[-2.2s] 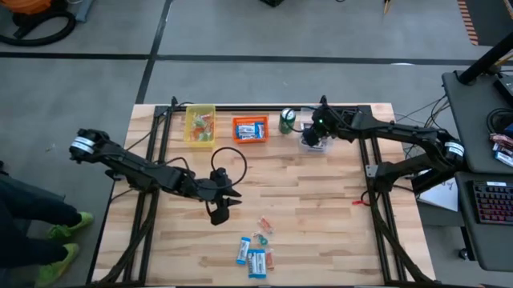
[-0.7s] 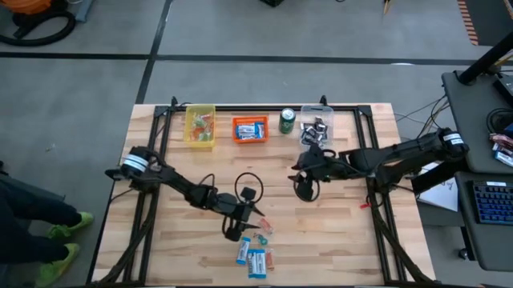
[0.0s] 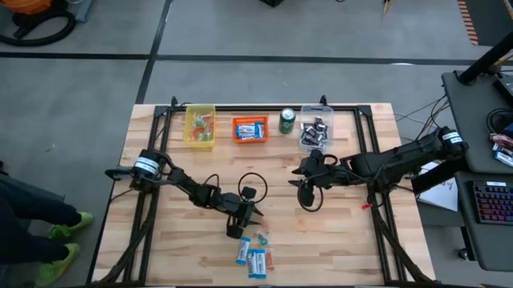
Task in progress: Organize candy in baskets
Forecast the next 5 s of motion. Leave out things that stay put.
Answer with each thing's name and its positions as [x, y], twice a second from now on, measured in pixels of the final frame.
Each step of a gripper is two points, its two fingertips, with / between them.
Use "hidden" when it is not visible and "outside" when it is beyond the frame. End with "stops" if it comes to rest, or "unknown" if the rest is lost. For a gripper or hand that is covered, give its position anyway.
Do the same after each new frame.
pink wrapped candy: [265, 224] [247, 198] [224, 160] [206, 125] [206, 122] [204, 132] stops
robot's left gripper: [262, 217]/[260, 223] [259, 213]/[258, 216] [213, 145]/[215, 146] [189, 134]/[191, 136] [188, 134]/[194, 138] [205, 153]/[210, 159] [204, 163]/[209, 168] [192, 154]/[193, 155] [188, 148]/[188, 148] [211, 172]/[211, 172] [224, 211]/[224, 211]
robot's right gripper: [289, 181]/[292, 173] [289, 181]/[292, 173] [293, 180]/[297, 173] [291, 181]/[295, 174] [290, 181]/[294, 174] [280, 192]/[283, 184] [276, 205]/[278, 197] [276, 207]/[277, 199] [276, 207]/[277, 199] [276, 209]/[278, 201] [275, 220]/[274, 211]

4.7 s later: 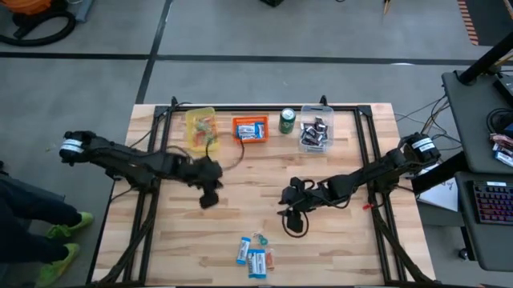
green wrapped candy: [261, 238] [261, 238] [261, 238] [261, 238] [261, 238] [261, 238] hidden [256, 219] stops
robot's left gripper: [222, 186]/[222, 186] [225, 216]/[225, 216] [216, 230]/[216, 230] [213, 228]/[213, 228] [218, 219]/[218, 220] [226, 224]/[226, 225] [235, 226]/[235, 232] [246, 214]/[247, 227] [254, 213]/[255, 225] [255, 217]/[255, 218] [247, 200]/[247, 200]
robot's right gripper: [277, 213]/[278, 205] [272, 222]/[271, 213] [266, 230]/[266, 221] [264, 239]/[266, 230] [259, 242]/[263, 234] [259, 238]/[261, 234] [256, 226]/[256, 226] [258, 218]/[258, 218] [258, 218]/[258, 217] [258, 218]/[258, 217] [264, 217]/[267, 208]

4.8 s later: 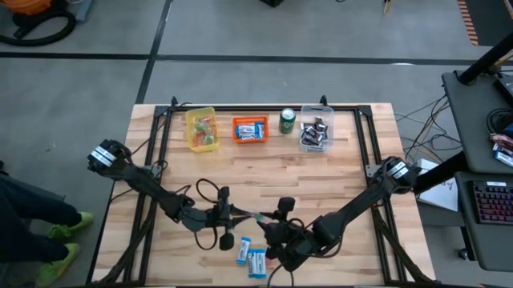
green wrapped candy: [256, 216] hidden hidden hidden [204, 138] stops
robot's left gripper: [254, 215]/[254, 215] [224, 157]/[224, 157] [196, 130]/[196, 130] [197, 132]/[202, 136] [214, 161]/[218, 166] [228, 199]/[231, 204] [237, 217]/[240, 222] [240, 233]/[245, 241] [238, 238]/[246, 249] [239, 238]/[244, 247] [241, 242]/[241, 243]
robot's right gripper: [259, 220]/[261, 213] [266, 215]/[270, 205] [266, 214]/[270, 204] [269, 211]/[272, 201] [280, 202]/[282, 193] [293, 201]/[295, 192] [297, 206]/[298, 197] [297, 211]/[298, 202] [297, 214]/[297, 206] stops

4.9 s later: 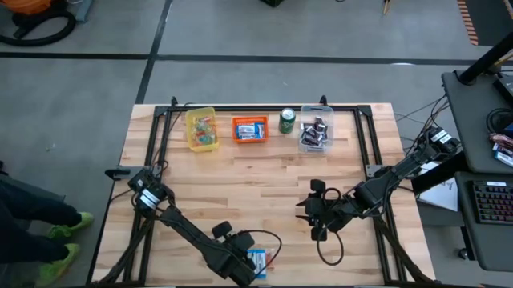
blue candy bar: hidden hidden hidden [263, 228] [260, 207] [257, 185] hidden hidden [250, 130] stops
robot's left gripper: [240, 241]/[241, 243] [252, 227]/[252, 228] [268, 231]/[268, 232] [267, 224]/[267, 226] [268, 207]/[269, 209] [266, 185]/[267, 187] [250, 137]/[251, 139] [249, 121]/[249, 124] [251, 123]/[253, 131] [258, 183]/[257, 191] [255, 227]/[253, 236]
robot's right gripper: [297, 216]/[297, 207] [290, 221]/[290, 212] [278, 229]/[278, 219] [276, 230]/[275, 221] [269, 219]/[271, 209] [268, 218]/[270, 206] [270, 218]/[272, 207] [271, 217]/[273, 205] [274, 219]/[276, 208] [283, 245]/[281, 234] [283, 247]/[281, 234]

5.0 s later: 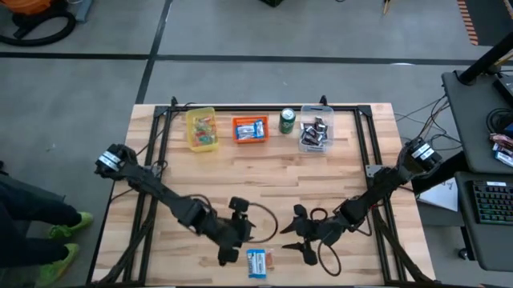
orange wrapped candy: [269, 259] [269, 259] [269, 258] [269, 254] [267, 241] [262, 222] [258, 211] [256, 212] [250, 199] hidden hidden
robot's left gripper: [255, 227]/[253, 236] [248, 237]/[247, 247] [242, 235]/[241, 244] [241, 230]/[241, 239] [241, 223]/[241, 231] [245, 212]/[244, 221] [257, 209]/[257, 221] [262, 210]/[263, 216] [260, 209]/[260, 210] [221, 146]/[221, 146] [203, 135]/[204, 136]
robot's right gripper: [283, 247]/[281, 234] [273, 258]/[270, 246] [270, 259]/[268, 248] [268, 252]/[267, 247] [270, 236]/[270, 236] [265, 208]/[265, 208] [262, 208]/[262, 207] [261, 209]/[261, 209] [263, 212]/[264, 204] [274, 204]/[276, 196] [276, 203]/[278, 196]

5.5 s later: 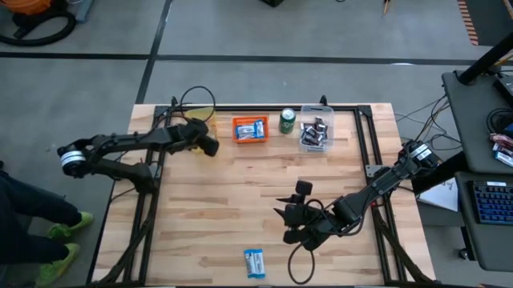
blue candy bar: [250, 264] [250, 264] [250, 264] [250, 264] [250, 264] [250, 264] [249, 262] [244, 248] [238, 233] stops
blue candy bar: [259, 263] [259, 263] [259, 263] [259, 263] [259, 263] [259, 263] [258, 261] [257, 245] [256, 228] stops
robot's left gripper: [203, 137]/[208, 139] [217, 152]/[221, 156] [235, 192]/[237, 198] [243, 225]/[243, 232] [249, 246]/[248, 252] [248, 260]/[248, 261] [250, 262]/[250, 262] [243, 242]/[243, 242] [231, 224]/[231, 224] [237, 224]/[237, 224] [237, 222]/[237, 222]
robot's right gripper: [276, 207]/[278, 199] [275, 216]/[276, 208] [272, 236]/[272, 229] [266, 244]/[265, 237] [263, 257]/[261, 250] [258, 263]/[257, 261] [258, 259]/[258, 259] [254, 240]/[254, 240] [257, 221]/[257, 221] [263, 229]/[261, 225] [259, 235]/[255, 225]

